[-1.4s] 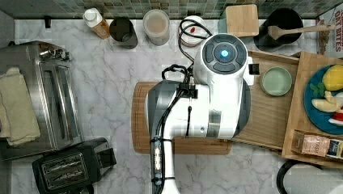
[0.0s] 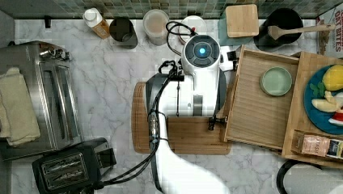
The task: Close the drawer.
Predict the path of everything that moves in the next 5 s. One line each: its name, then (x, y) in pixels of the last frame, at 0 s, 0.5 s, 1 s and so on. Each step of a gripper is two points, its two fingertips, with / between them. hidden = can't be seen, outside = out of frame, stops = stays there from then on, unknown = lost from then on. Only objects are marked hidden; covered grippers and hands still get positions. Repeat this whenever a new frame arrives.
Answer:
wooden drawer with black handle: (260, 99) (260, 99) (260, 99) (260, 99) (260, 99) (267, 100) (279, 102) (299, 105) (314, 107) stops
small green bowl: (276, 81) (276, 81) (276, 81) (276, 81) (276, 81) (282, 82) (285, 83) hidden hidden hidden hidden
robot gripper: (196, 81)/(196, 86) (192, 81)/(192, 85) (193, 81)/(193, 86) (200, 82)/(201, 86) (208, 83)/(209, 87) (220, 86)/(221, 90) (236, 89)/(237, 93) (257, 93)/(258, 97) (273, 96)/(273, 100) stops

